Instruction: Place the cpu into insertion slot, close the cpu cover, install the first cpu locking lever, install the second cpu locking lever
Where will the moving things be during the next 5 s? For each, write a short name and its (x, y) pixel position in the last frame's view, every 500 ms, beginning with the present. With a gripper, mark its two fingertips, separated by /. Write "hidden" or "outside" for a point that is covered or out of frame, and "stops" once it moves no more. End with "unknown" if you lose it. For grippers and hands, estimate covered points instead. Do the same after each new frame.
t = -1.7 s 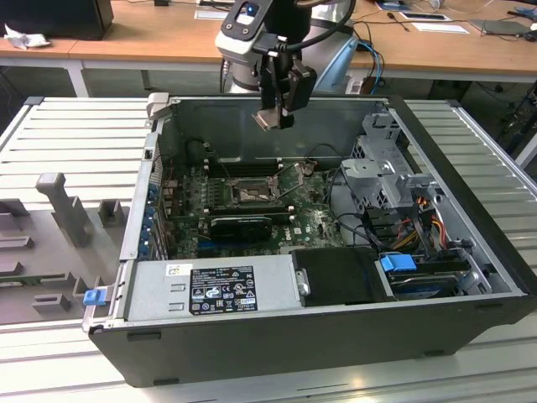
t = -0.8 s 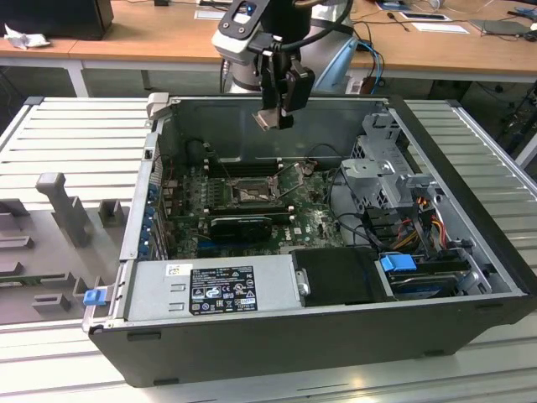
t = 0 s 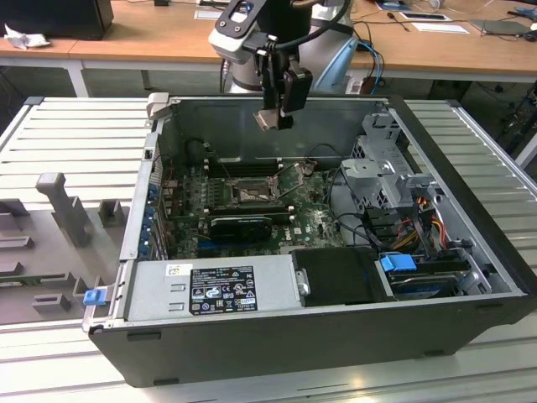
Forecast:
silver cpu chip: (270, 118) (270, 122) (271, 126) (271, 130) (270, 133) (270, 134) (270, 136) (270, 138) (269, 140) stops
gripper: (283, 129)/(272, 112) (283, 130)/(274, 113) (282, 133)/(274, 115) (281, 141)/(273, 124) (280, 143)/(273, 126) (280, 145)/(273, 127) (280, 146)/(273, 128) (279, 148)/(273, 131) (278, 152)/(273, 134) stops

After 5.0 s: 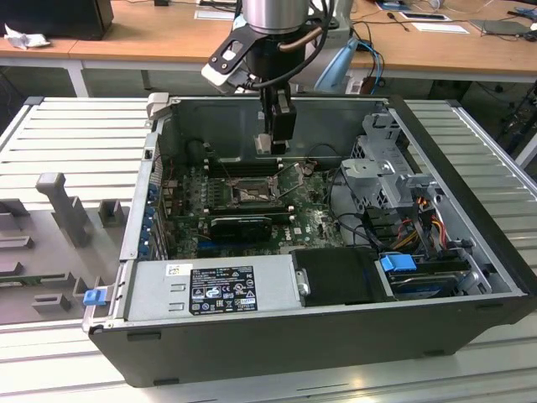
silver cpu chip: (268, 144) (268, 145) (268, 148) (268, 151) (267, 155) (266, 160) (264, 165) (261, 170) (260, 173) stops
gripper: (277, 154)/(272, 137) (277, 155)/(272, 138) (277, 158)/(272, 141) (276, 161)/(271, 144) (276, 166)/(271, 149) (275, 170)/(270, 153) (273, 175)/(269, 157) (267, 182)/(264, 165) (267, 185)/(264, 167) (267, 186)/(264, 169) (266, 190)/(263, 172)

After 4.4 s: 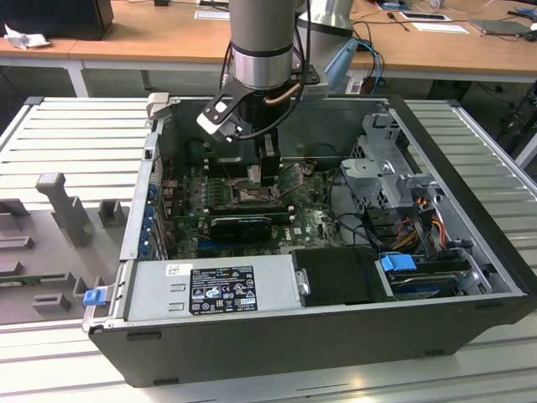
silver cpu chip: (260, 174) (259, 176) (259, 178) (258, 180) (257, 182) (256, 183) stops
gripper: (267, 186)/(264, 168) (267, 189)/(263, 172) (266, 190)/(263, 172) (264, 191)/(261, 173) (263, 193)/(260, 175) (261, 194)/(258, 177) stops

